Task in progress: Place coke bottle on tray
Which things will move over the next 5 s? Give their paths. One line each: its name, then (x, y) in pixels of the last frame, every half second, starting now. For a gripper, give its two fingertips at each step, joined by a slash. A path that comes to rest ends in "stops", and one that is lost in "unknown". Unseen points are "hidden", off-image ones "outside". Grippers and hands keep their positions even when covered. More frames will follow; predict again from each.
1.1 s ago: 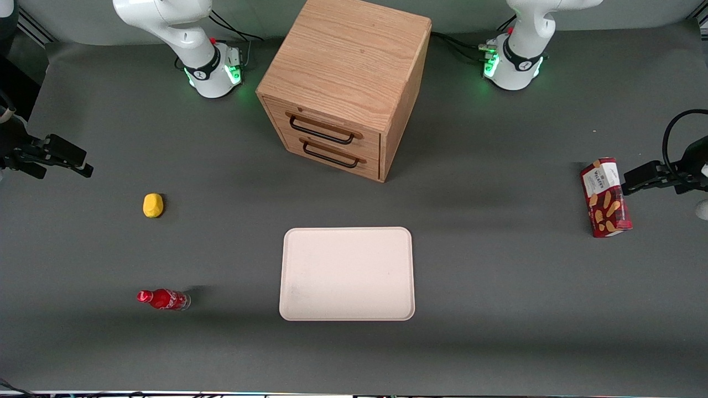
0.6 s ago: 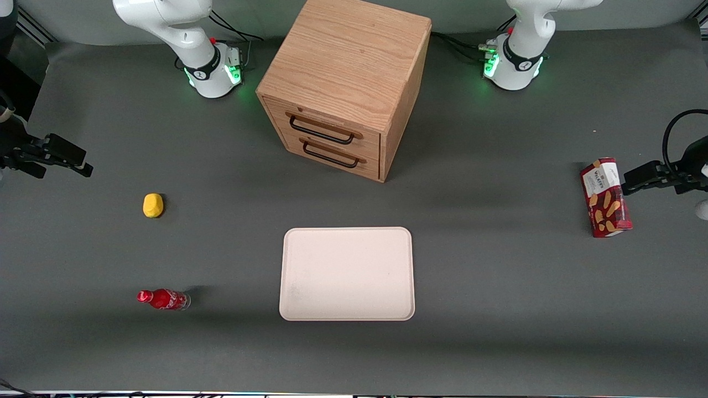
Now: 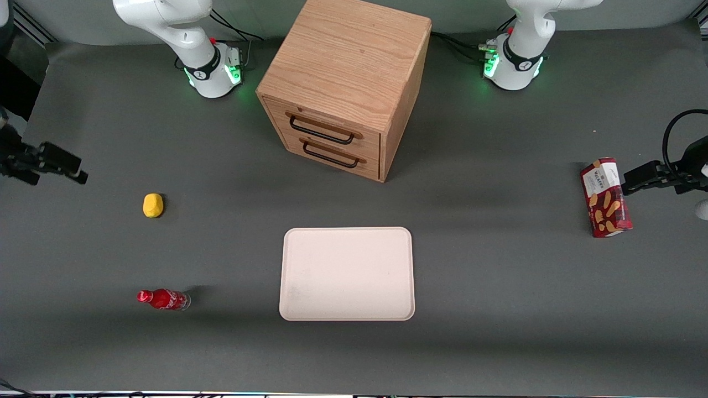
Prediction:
red coke bottle: (166, 300) (166, 300) (166, 300) (166, 300) (166, 300) (166, 300) (166, 300) (166, 299) (168, 299) (159, 293) (135, 276)
gripper: (42, 181)/(86, 180) (27, 248)/(74, 243) (36, 271)/(82, 263) (57, 284)/(101, 276) (87, 301)/(127, 293) (112, 310)/(148, 303) (128, 304)/(162, 297) (135, 302)/(167, 296) (146, 301)/(157, 299) (144, 301)/(155, 298) (105, 278)/(118, 275)

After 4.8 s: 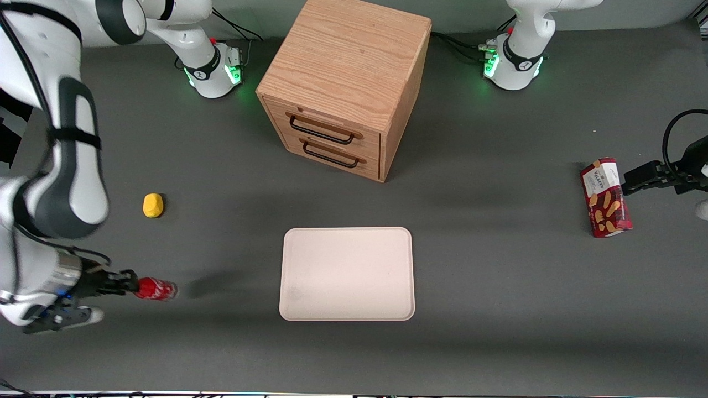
red coke bottle: (152, 289) (110, 258) (112, 243) (185, 235) (255, 235) (277, 255) (289, 275) (289, 278) stops
gripper: (125, 290)/(137, 288) (75, 256)/(90, 253) (66, 237)/(81, 234) (159, 225)/(174, 223) (241, 224)/(256, 224) (258, 252)/(272, 253) (275, 277)/(287, 278) (277, 280)/(288, 281) (271, 280)/(293, 283) (234, 249)/(273, 253) (166, 195)/(212, 200)

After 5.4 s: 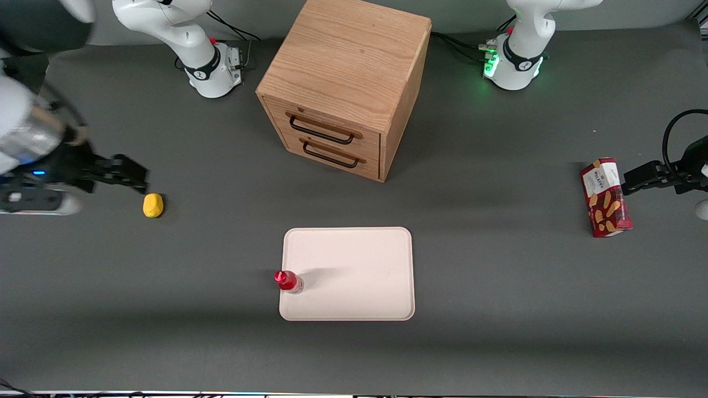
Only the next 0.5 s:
gripper: (96, 189)/(144, 190) (49, 183)/(96, 180)

